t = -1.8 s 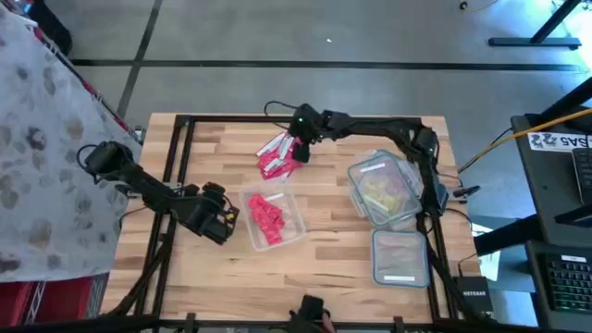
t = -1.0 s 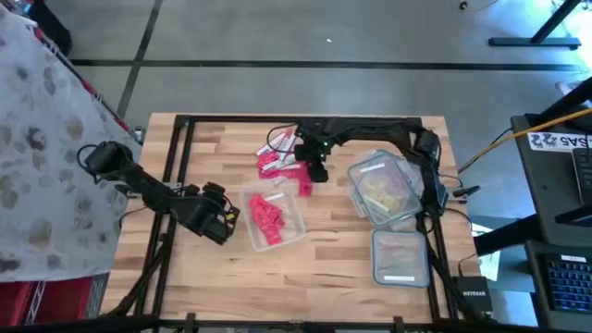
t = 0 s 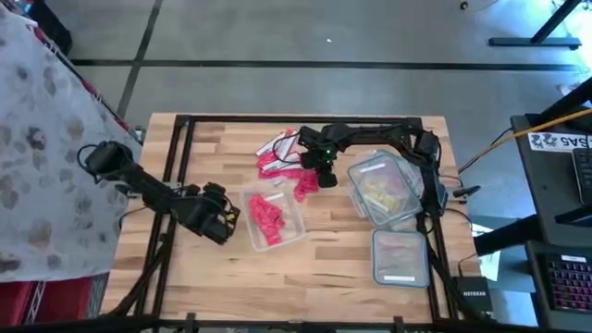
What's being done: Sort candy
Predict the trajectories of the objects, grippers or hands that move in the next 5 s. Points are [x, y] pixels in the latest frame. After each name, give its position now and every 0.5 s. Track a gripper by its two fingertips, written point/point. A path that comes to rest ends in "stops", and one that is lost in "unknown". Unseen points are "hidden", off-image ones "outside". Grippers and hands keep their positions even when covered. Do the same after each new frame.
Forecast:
pink candy packet: [305, 185] [291, 201] [280, 213] stops
right gripper: [306, 179]/[311, 176] [291, 191]/[296, 188] [279, 202]/[284, 199] [278, 213]/[283, 210] [276, 219]/[281, 215] [272, 209]/[277, 205] [272, 204]/[277, 200] [293, 169]/[298, 166] [301, 180]/[311, 180] [302, 182]/[309, 182] [301, 164]/[307, 164]

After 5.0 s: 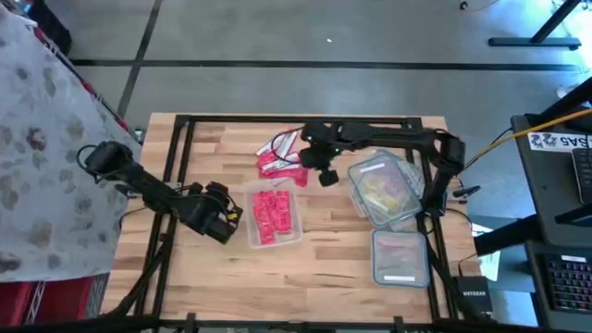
pink candy packet: [302, 171] [282, 205] [285, 220] stops
pink and white candy packet: [291, 166] hidden hidden hidden [294, 169] [302, 179] [304, 178] [301, 173] [294, 162] [286, 175] [277, 202]
right gripper: [301, 164]/[307, 164] [279, 200]/[287, 201] [285, 187]/[292, 188] [291, 177]/[297, 177] [297, 168]/[302, 166] [304, 168]/[311, 169] [305, 171]/[313, 176] [305, 166]/[310, 170] [301, 153]/[306, 157] [293, 162]/[299, 165] [283, 184]/[291, 188]

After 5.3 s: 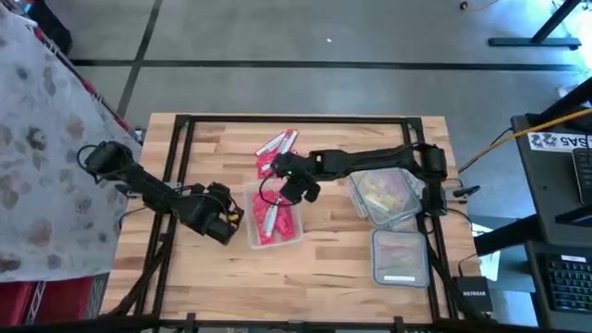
clear open plastic container: [274, 214] [261, 223] [248, 232] [244, 235] [243, 235] [243, 235] [246, 233] [257, 228] [270, 223] stops
pink candy packet: [281, 213] [269, 219] [256, 226] [253, 228] [253, 228] [253, 228] [255, 227] [267, 223] [281, 218] stops
pink candy packet: [285, 220] [273, 224] [261, 229] [258, 229] [258, 229] [258, 229] [261, 228] [273, 226] [288, 223] stops
pink and white candy packet: [271, 218] [258, 224] [246, 230] [243, 231] [243, 231] [243, 231] [245, 230] [257, 225] [271, 218] stops
pink candy packet: [281, 173] [279, 173] [277, 173] [276, 173] [284, 184] [287, 185] [292, 182] [285, 184] [275, 198] [285, 215] [286, 218]
left gripper: [237, 222]/[233, 215] [231, 224]/[228, 217] [226, 225]/[223, 220] [224, 226]/[221, 220] [222, 228]/[220, 219] [204, 265]/[201, 257] [207, 267]/[204, 260] [223, 254]/[221, 247] [240, 241]/[238, 234] [240, 239]/[237, 232] [235, 235]/[232, 229]
right gripper: [277, 198]/[286, 202] [276, 189]/[282, 189] [275, 179]/[279, 176] [281, 175]/[285, 171] [290, 181]/[293, 177] [294, 185]/[296, 174] [299, 184]/[299, 176] [295, 186]/[295, 181] [284, 195]/[287, 186] [286, 192]/[293, 176] [290, 167]/[297, 154]

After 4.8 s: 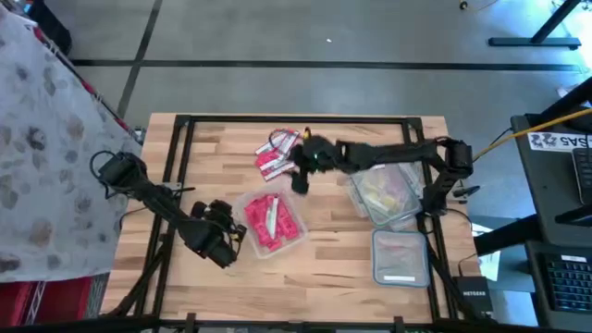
pink and white candy packet: [276, 165] [276, 165] [276, 165] [283, 173] [291, 181] [293, 182] [294, 181] [288, 152] [291, 172] [278, 206] [278, 219]
pink and white candy packet: [279, 171] [279, 171] [279, 171] [288, 180] [297, 189] [299, 190] [300, 189] stops
right gripper: [289, 175]/[298, 157] [292, 156]/[296, 148] [290, 158]/[292, 154] [291, 168]/[294, 164] [293, 178]/[296, 174] [295, 180]/[296, 176] [297, 180]/[295, 176] [292, 158]/[291, 152] [287, 173]/[287, 166] [284, 194]/[285, 184] [295, 189]/[290, 179]

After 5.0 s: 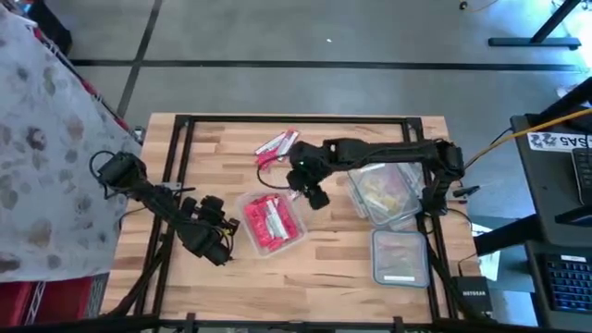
pink and white candy packet: [303, 187] [303, 187] [302, 186] [300, 169] [301, 171] [308, 210] [308, 210] [308, 196] [298, 186] [276, 203] [279, 217]
right gripper: [295, 189]/[290, 179] [300, 185]/[294, 175] [302, 188]/[296, 179] [303, 174]/[300, 168] [302, 163]/[300, 158] [301, 188]/[300, 179] [305, 212]/[307, 196] [307, 201]/[310, 194] [301, 193]/[304, 187] [288, 211]/[292, 202] [288, 205]/[295, 188]

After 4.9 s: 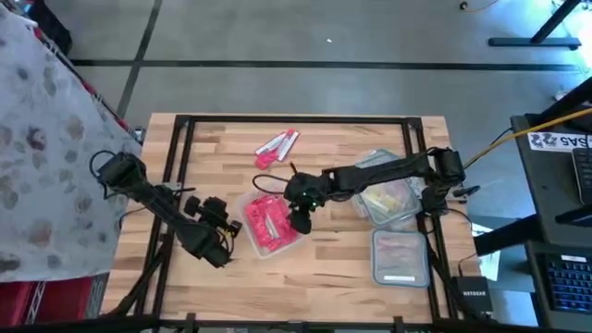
pink and white candy packet: [269, 157] [269, 157] [269, 157] [269, 157] [270, 157] [270, 156] [271, 155] [271, 163] [270, 183] [269, 204] [268, 213]
left gripper: [231, 235]/[228, 228] [232, 233]/[229, 227] [230, 225]/[228, 218] [229, 216]/[226, 209] [233, 204]/[230, 196] [246, 188]/[242, 178] [259, 171]/[254, 159] [266, 168]/[262, 156] [264, 184]/[262, 175] [262, 201]/[262, 195] [260, 205]/[262, 200]
right gripper: [288, 216]/[295, 200] [289, 157]/[296, 142] [289, 150]/[294, 137] [289, 143]/[292, 133] [290, 146]/[293, 136] [292, 164]/[299, 152] [295, 182]/[304, 167] [296, 190]/[308, 173] [296, 181]/[308, 165] [296, 172]/[309, 158] [297, 170]/[310, 155]

